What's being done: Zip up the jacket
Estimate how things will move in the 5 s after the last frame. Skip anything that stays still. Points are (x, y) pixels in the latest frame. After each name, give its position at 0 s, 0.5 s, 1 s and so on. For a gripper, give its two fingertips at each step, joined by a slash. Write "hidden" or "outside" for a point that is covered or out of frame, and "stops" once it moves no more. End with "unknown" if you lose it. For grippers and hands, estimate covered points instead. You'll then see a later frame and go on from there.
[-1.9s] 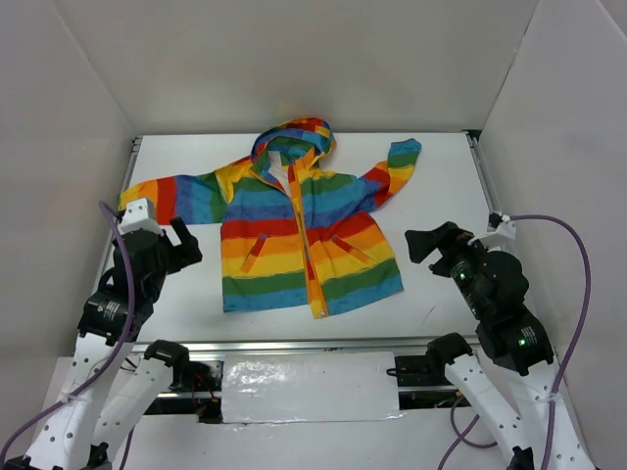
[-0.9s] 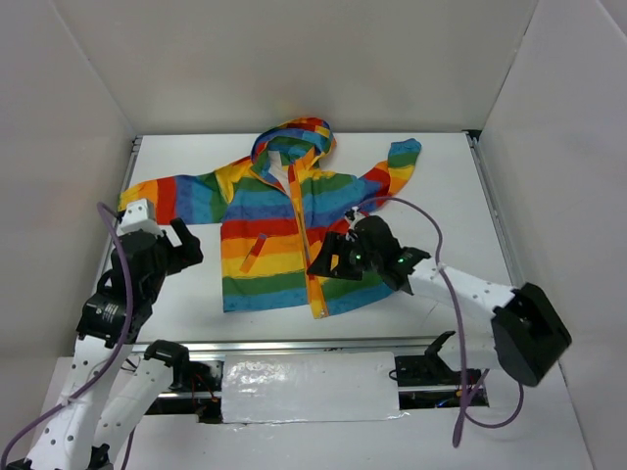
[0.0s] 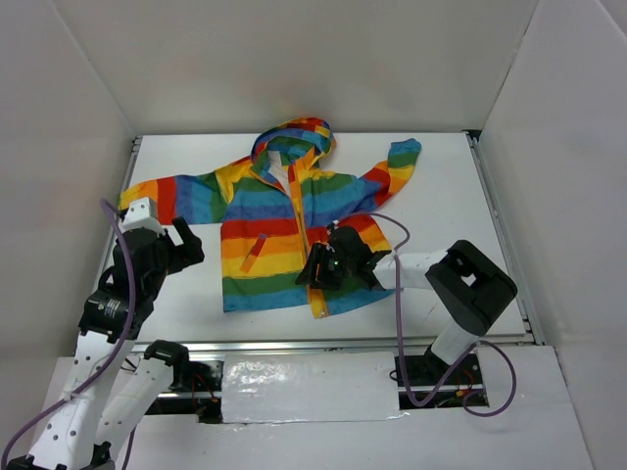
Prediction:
robot's left gripper: (163, 252)/(198, 240) (164, 252)/(199, 240) (201, 256)/(230, 248) (260, 295)/(272, 288) (269, 287)/(277, 283) (275, 290)/(282, 287) (279, 292)/(282, 291) (279, 290)/(282, 289) (281, 292)/(281, 292) (281, 293)/(281, 293) (276, 284)/(276, 283)
robot's right gripper: (296, 282)/(310, 286) (298, 283)/(304, 285) (297, 282)/(297, 282) (289, 274)/(289, 274) (283, 277)/(283, 277) (280, 277)/(280, 277) (279, 279)/(279, 279) (279, 280)/(279, 280) (278, 280)/(278, 280) (280, 276)/(285, 278) (313, 278)/(328, 277)

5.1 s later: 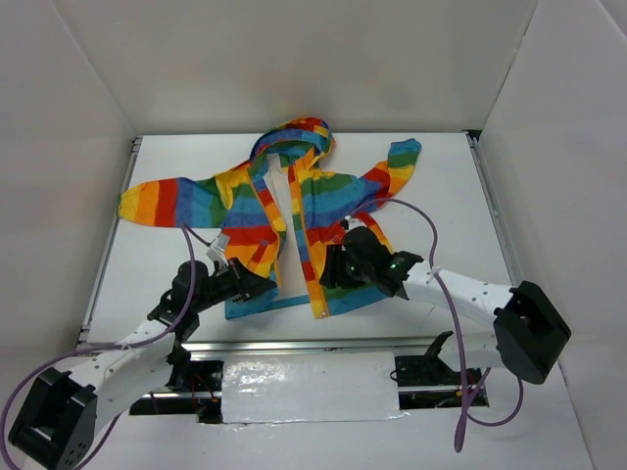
robot's left gripper: (274, 283)/(275, 282) (267, 285)/(268, 285) (266, 289)/(267, 289) (266, 290)/(267, 290) (266, 289)/(267, 289) (279, 279)/(279, 279) (284, 271)/(284, 271) stops
robot's right gripper: (320, 282)/(337, 281) (332, 303)/(354, 295) (329, 307)/(350, 299) (331, 308)/(340, 305) (327, 309)/(327, 309) (311, 285)/(311, 285) (304, 281)/(304, 281) stops

